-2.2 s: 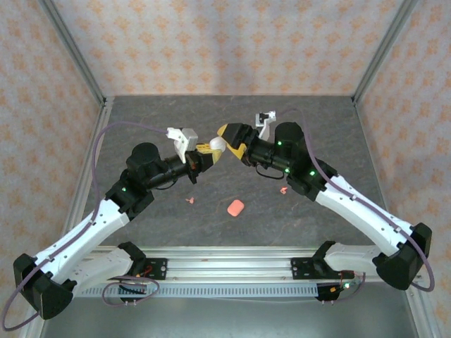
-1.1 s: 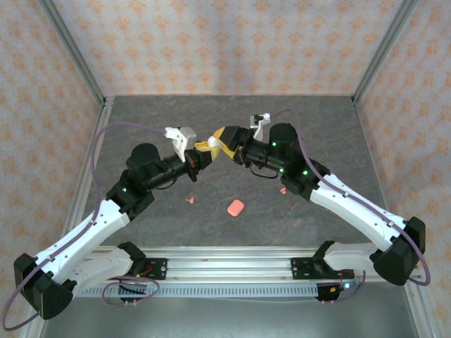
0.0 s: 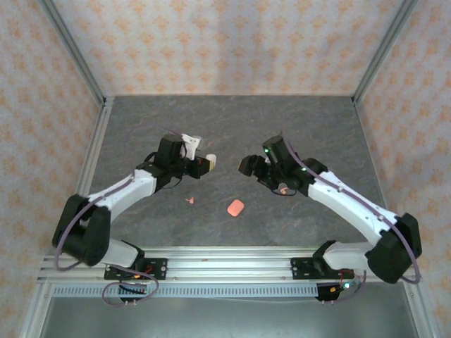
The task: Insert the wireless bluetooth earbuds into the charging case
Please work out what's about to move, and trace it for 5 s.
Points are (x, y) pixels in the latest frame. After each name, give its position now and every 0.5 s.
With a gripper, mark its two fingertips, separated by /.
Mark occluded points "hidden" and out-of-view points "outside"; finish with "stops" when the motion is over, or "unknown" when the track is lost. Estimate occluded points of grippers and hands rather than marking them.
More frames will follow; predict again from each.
pink charging case: (235, 208) (235, 208) (235, 208) (235, 208) (235, 207) (235, 187) (238, 150) (238, 141) (236, 139) (233, 134) (229, 129)
robot's left gripper: (210, 164)/(210, 164) (210, 166)/(212, 166) (201, 159)/(212, 159) (190, 164)/(202, 165) (184, 168)/(197, 169) (178, 162)/(191, 165) (210, 156)/(221, 166) (226, 141)/(236, 151) (235, 134)/(242, 141) (238, 135)/(240, 137) (229, 128)/(231, 130)
robot's right gripper: (242, 168)/(257, 177) (239, 202)/(257, 199) (234, 206)/(251, 198) (229, 213)/(246, 203) (231, 213)/(243, 206) (229, 190)/(241, 189) (232, 142)/(243, 147) (234, 137)/(243, 144) (232, 136)/(241, 144) (233, 133)/(246, 143) (247, 129)/(254, 135)

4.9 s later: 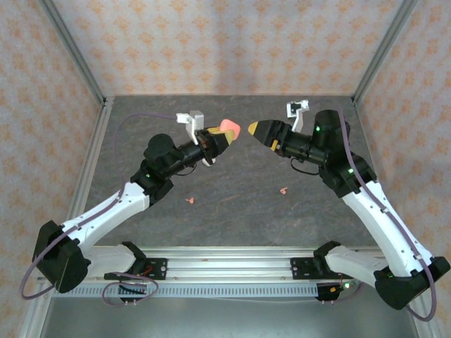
pink charging case: (230, 130) (226, 125) (225, 124) (225, 124) (226, 132) (228, 143) (228, 145) (227, 146) (225, 153) (213, 164) (190, 175)
robot's left gripper: (230, 130)/(232, 131) (227, 125)/(228, 127) (226, 124)/(227, 125) (227, 123)/(228, 124) (219, 129)/(224, 132) (215, 140)/(219, 148) (222, 142)/(225, 147) (228, 147)/(228, 148) (225, 157)/(226, 159) (214, 167)/(215, 169) (187, 179)/(189, 182)
robot's right gripper: (250, 129)/(259, 135) (240, 121)/(242, 125) (236, 122)/(237, 126) (231, 123)/(232, 125) (231, 131)/(232, 131) (235, 141)/(236, 141) (234, 143)/(235, 142) (235, 144)/(235, 143) (232, 145)/(237, 141) (235, 141)/(243, 140) (208, 170)/(218, 172)

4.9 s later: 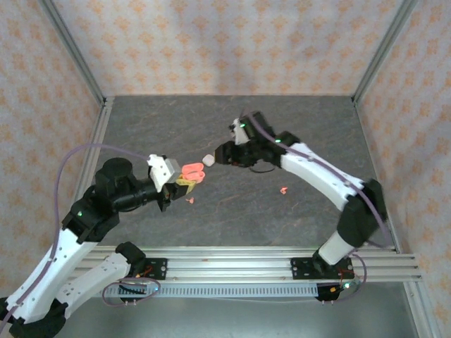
pink charging case: (193, 173) (180, 182) (177, 186) (177, 186) (182, 185) (187, 183) (190, 182) (192, 181) (194, 181) (196, 182) (197, 184)
pink earbud: (190, 200) (190, 200) (191, 200) (196, 202) (218, 197) (228, 192) stops
robot's left gripper: (192, 177)/(193, 179) (179, 186)/(181, 189) (177, 190)/(178, 193) (176, 190)/(178, 193) (181, 189)/(183, 192) (187, 187)/(188, 189) (189, 185)/(191, 187) (191, 185)/(193, 187) (193, 184)/(194, 186) (195, 185)/(196, 187) (197, 187)/(198, 190)
robot's right gripper: (216, 159)/(226, 160) (184, 200)/(192, 200) (184, 201)/(196, 201) (193, 200)/(198, 200) (217, 195)/(221, 196) (238, 188)/(247, 193) (238, 176)/(242, 177) (228, 186)/(229, 186) (233, 191)/(234, 191) (235, 198)/(237, 199) (226, 181)/(237, 180)

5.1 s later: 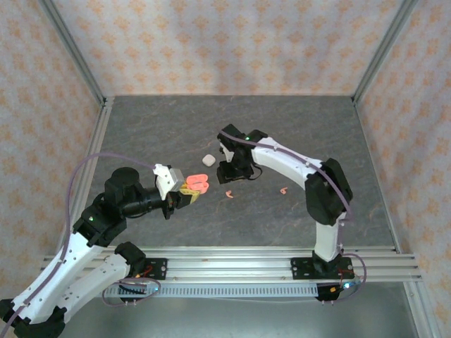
pink charging case: (197, 184) (197, 184) (197, 184) (197, 183) (199, 178) (204, 164) (206, 160) (208, 155) stops
pink earbud: (229, 194) (229, 194) (229, 194) (231, 192) (231, 184) hidden hidden hidden hidden hidden hidden
robot's left gripper: (197, 187)/(198, 190) (197, 187)/(198, 190) (196, 187)/(198, 190) (196, 187)/(198, 190) (197, 184)/(198, 187) (205, 168)/(206, 170) (208, 159)/(210, 162) stops
robot's right gripper: (223, 182)/(235, 179) (225, 194)/(237, 190) (226, 195)/(234, 192) (228, 194)/(233, 192) (229, 175)/(235, 174) (231, 147)/(236, 148) (223, 140)/(226, 141) (211, 145)/(214, 146) (205, 151)/(209, 152) stops

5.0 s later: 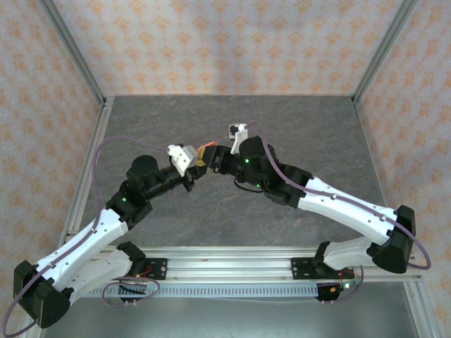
pink charging case: (208, 152) (208, 152) (208, 152) (209, 153) (210, 154) (211, 157) (213, 159) (214, 161) (214, 163) stops
pink earbud: hidden hidden hidden hidden hidden (283, 190) (283, 190) (282, 193) (281, 196) (280, 200) hidden
robot's left gripper: (209, 156)/(211, 159) (209, 156)/(211, 159) (209, 156)/(211, 159) (210, 157)/(212, 159) (209, 157)/(211, 159) (210, 160)/(212, 162) (213, 163)/(214, 166) (213, 168)/(214, 171) stops
robot's right gripper: (203, 150)/(208, 151) (203, 150)/(208, 151) (202, 150)/(208, 152) (204, 150)/(212, 152) (209, 149)/(219, 150) (266, 141)/(277, 146) (286, 171)/(291, 174) (284, 183)/(288, 184) (286, 187)/(290, 189) (286, 201)/(291, 203) (279, 201)/(285, 204)

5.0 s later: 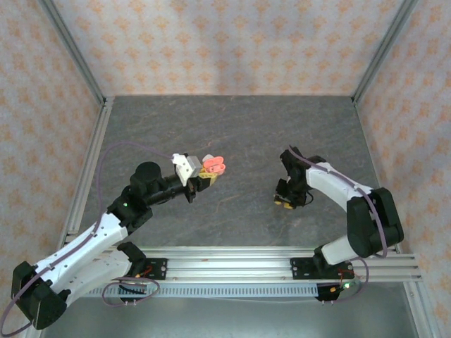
pink earbud: hidden hidden hidden hidden (290, 188) (291, 187) (292, 186) (293, 185) (294, 187) (296, 198) (297, 199)
robot's right gripper: (279, 203)/(285, 205) (276, 195)/(283, 199) (275, 200)/(282, 205) (278, 200)/(284, 202) (286, 188)/(292, 188) (289, 183)/(294, 184) (291, 180)/(294, 181) (288, 177)/(292, 178) (288, 179)/(290, 179) (294, 191)/(297, 192) (293, 197)/(302, 202)

